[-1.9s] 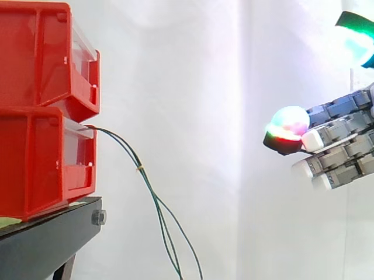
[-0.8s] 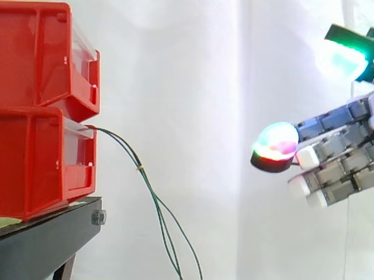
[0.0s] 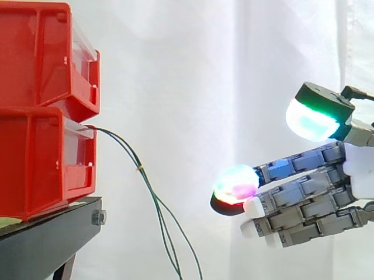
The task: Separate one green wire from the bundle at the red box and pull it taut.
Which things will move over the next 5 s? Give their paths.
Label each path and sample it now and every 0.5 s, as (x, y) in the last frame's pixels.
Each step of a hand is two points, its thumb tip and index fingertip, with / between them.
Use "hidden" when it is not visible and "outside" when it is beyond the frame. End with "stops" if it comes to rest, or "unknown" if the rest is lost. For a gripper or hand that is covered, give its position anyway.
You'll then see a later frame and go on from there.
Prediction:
green wire: (153, 191) (153, 191) (153, 191) (156, 190) (162, 188) (172, 183) (174, 182) (181, 178) (189, 171) (199, 163) (209, 155)
green wire: (151, 189) (151, 189) (151, 189) (153, 189) (157, 188) (160, 185) (167, 184) (174, 180) (181, 174) (181, 170) (178, 169)
green wire: (150, 189) (150, 189) (150, 189) (152, 189) (156, 188) (160, 186) (166, 184) (174, 181) (179, 175) (180, 171) (177, 169)
small yellow wire tie: (140, 168) (140, 168) (139, 167) (139, 165) (140, 162) (141, 157) (145, 157) (151, 156) (154, 150) (154, 140) (152, 130)
five-fingered robot hand: (296, 121)/(227, 183) (228, 189)/(168, 249) (203, 188)/(142, 254) (184, 175)/(124, 249) (172, 149)/(122, 225) (164, 130)/(123, 194) (169, 136)/(139, 185) (174, 133)/(149, 181) (175, 133)/(154, 172) (173, 136)/(154, 161) (173, 138)/(153, 150)

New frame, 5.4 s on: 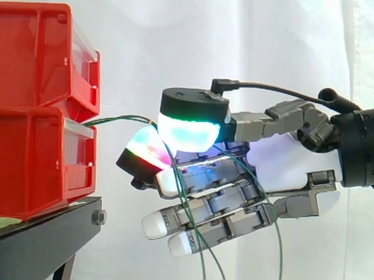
green wire: (217, 148) (215, 150) (220, 152) (223, 160) (226, 158) (229, 155) (238, 150) (240, 150) (245, 139) (247, 144) (233, 165)
green wire: (176, 167) (188, 167) (189, 167) (182, 170) (186, 171) (187, 171) (177, 169) (171, 169) (166, 172) (169, 172) (172, 174)
green wire: (175, 167) (187, 166) (182, 166) (177, 171) (178, 171) (178, 171) (174, 171) (170, 170) (157, 175) (137, 186) (119, 195)
small yellow wire tie: (150, 123) (156, 126) (159, 130) (171, 134) hidden hidden (180, 129) hidden hidden hidden hidden
five-fingered robot hand: (172, 140)/(151, 142) (170, 129)/(156, 145) (174, 138)/(159, 148) (190, 163)/(168, 156) (186, 148)/(172, 154) (183, 135)/(176, 152) (184, 125)/(181, 151) (187, 125)/(187, 151) (193, 116)/(193, 138) (207, 126)/(208, 146) (213, 152)/(215, 171)

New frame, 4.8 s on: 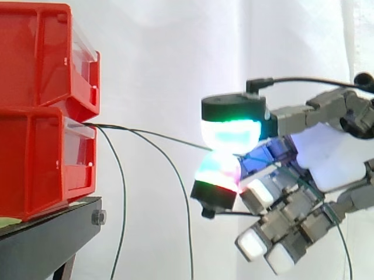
green wire: (244, 157) (237, 163) (264, 149) (266, 142) stops
green wire: (176, 170) (177, 173) (195, 165) (191, 162) (192, 164) stops
green wire: (124, 193) (123, 193) (137, 183) (123, 188) stops
five-fingered robot hand: (218, 144)/(220, 163) (225, 152)/(225, 170) (259, 140)/(257, 156) (255, 128)/(250, 145) stops

